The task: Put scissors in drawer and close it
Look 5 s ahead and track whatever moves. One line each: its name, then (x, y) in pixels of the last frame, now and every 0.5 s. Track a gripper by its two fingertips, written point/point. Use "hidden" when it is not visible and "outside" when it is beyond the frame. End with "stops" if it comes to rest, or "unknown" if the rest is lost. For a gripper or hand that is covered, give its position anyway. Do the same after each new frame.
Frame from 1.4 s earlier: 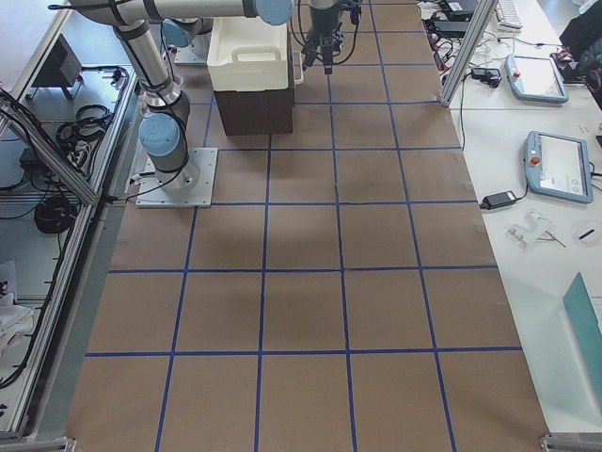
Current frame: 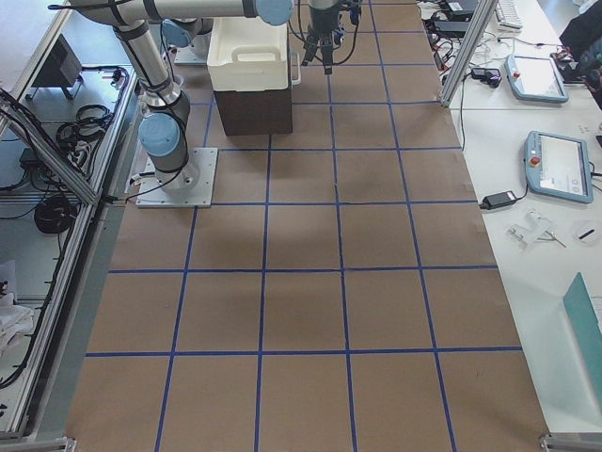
robot's left gripper: (304, 48)/(303, 64) (324, 17)/(324, 32) outside outside outside outside stops

